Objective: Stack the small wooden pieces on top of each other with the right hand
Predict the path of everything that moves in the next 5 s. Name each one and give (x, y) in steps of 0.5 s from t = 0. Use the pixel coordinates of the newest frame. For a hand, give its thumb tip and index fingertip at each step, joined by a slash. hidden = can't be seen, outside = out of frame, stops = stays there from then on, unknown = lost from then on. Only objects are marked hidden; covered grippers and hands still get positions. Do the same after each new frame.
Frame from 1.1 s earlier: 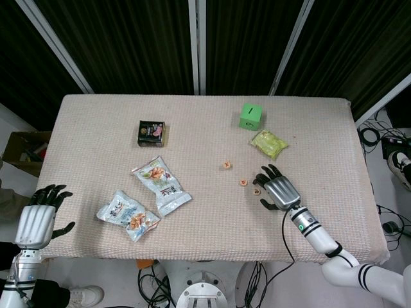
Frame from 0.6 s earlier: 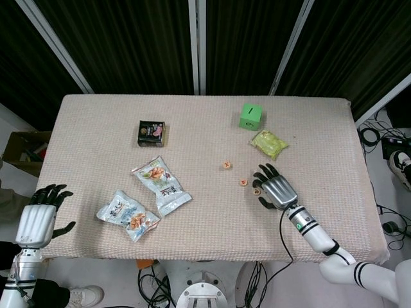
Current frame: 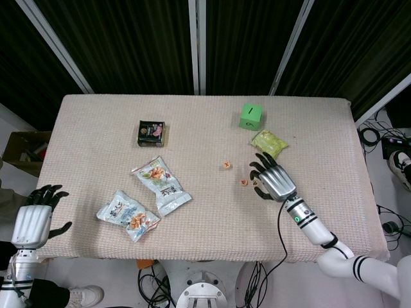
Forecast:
round wooden chess piece with dark character: (256, 183) (237, 166) (230, 163) stops
round wooden chess piece with red character: (243, 182) (243, 182) (243, 182) (243, 182) (243, 182) (244, 182) (245, 181) (240, 171) (230, 162) stops
right robot hand: (256, 187)/(252, 178) (237, 171)/(233, 162) (231, 168)/(227, 159) (229, 168)/(224, 158) (235, 171)/(228, 158) (254, 185)/(247, 171) (245, 186)/(240, 176) (241, 177)/(236, 168) (231, 167)/(226, 158) (229, 167)/(224, 158) (231, 166)/(225, 154)

